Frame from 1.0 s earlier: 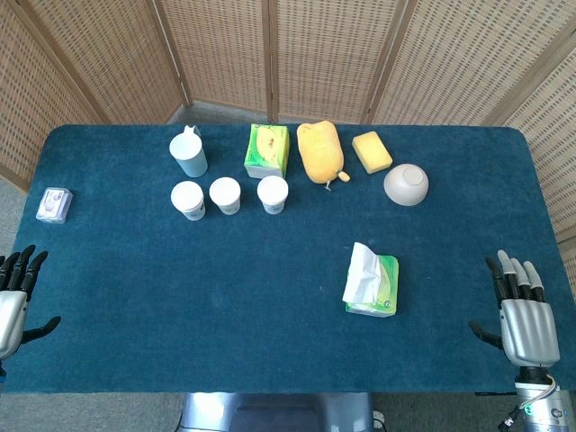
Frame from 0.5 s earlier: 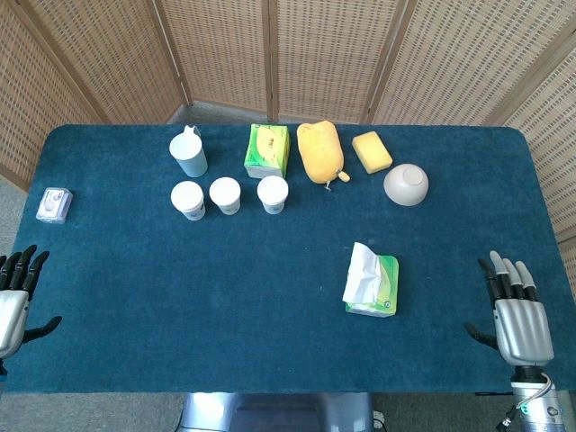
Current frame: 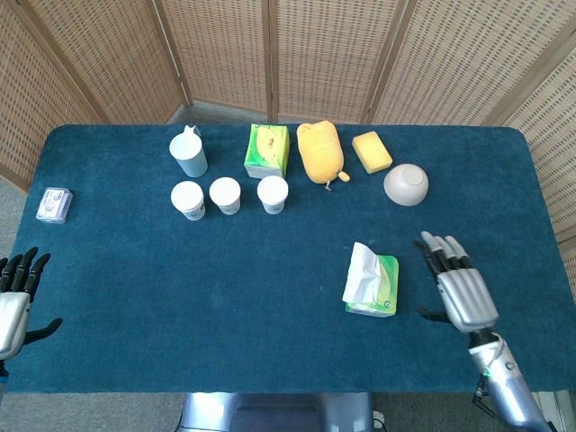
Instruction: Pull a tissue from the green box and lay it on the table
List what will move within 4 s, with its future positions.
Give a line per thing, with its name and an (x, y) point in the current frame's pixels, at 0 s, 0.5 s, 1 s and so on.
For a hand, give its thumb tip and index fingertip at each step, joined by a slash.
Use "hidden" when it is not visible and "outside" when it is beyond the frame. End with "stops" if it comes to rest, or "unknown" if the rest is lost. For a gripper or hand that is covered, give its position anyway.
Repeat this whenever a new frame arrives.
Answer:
white tissue: (363, 274) (363, 274) (364, 274) (369, 270) (375, 260) (333, 276) (271, 283) (260, 274) (260, 273)
left robot hand: (61, 320)/(49, 256) (58, 318)/(44, 253) (53, 317)/(38, 252) (54, 317)/(38, 252) (56, 319)/(39, 253) (53, 322)/(37, 256) (46, 323)/(27, 257) (46, 324)/(28, 258) (53, 325)/(37, 260)
right robot hand: (419, 310)/(416, 242) (376, 305)/(359, 244) (363, 297)/(345, 244) (360, 272)/(360, 250) (360, 255)/(369, 251) (312, 269)/(318, 263) (264, 294)/(252, 270) (277, 290)/(248, 238) (368, 276)/(354, 215)

